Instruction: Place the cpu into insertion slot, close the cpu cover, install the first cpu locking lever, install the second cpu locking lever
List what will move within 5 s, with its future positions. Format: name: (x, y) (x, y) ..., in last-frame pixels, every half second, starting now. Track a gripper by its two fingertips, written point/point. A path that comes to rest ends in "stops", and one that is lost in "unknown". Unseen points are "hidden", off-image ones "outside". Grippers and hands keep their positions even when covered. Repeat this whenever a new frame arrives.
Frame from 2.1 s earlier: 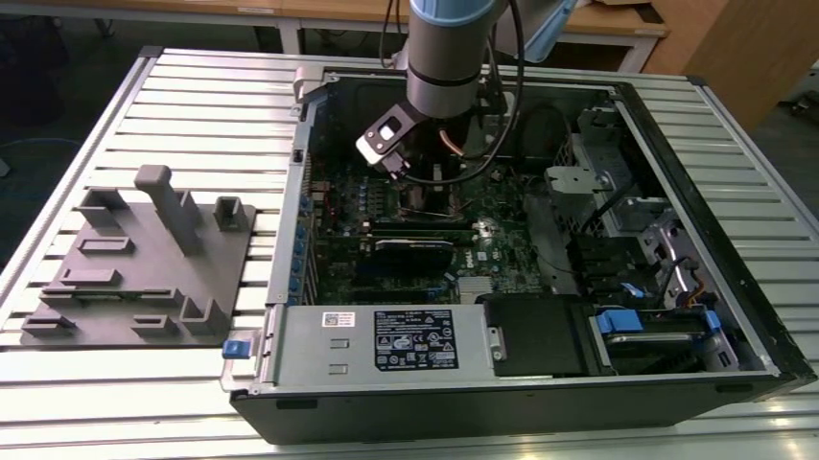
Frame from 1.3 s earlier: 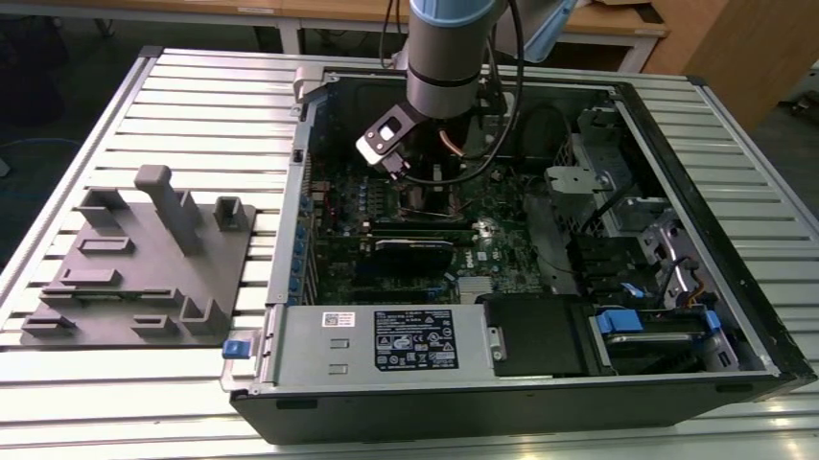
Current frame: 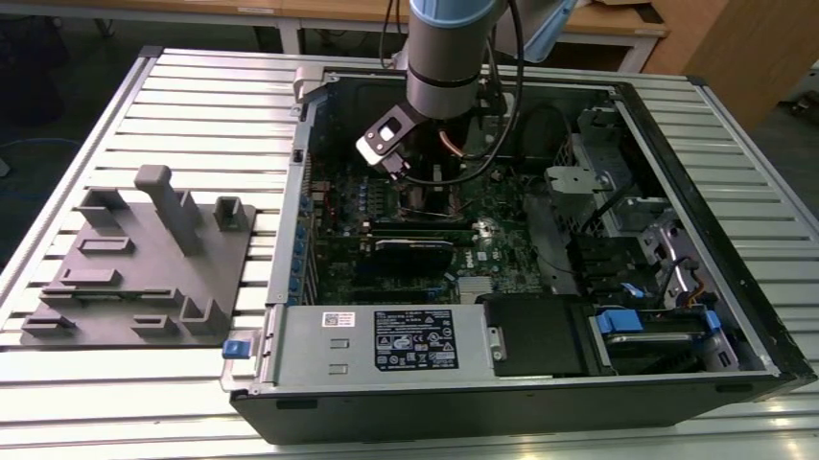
gripper: (429, 224)/(426, 196) (429, 223)/(426, 195) (429, 223)/(426, 195) (428, 221)/(426, 193) (428, 221)/(426, 193) (429, 222)/(426, 194) (429, 221)/(426, 193) (429, 218)/(426, 191) (429, 215)/(427, 196) (428, 210)/(427, 202) (428, 206)/(428, 206)

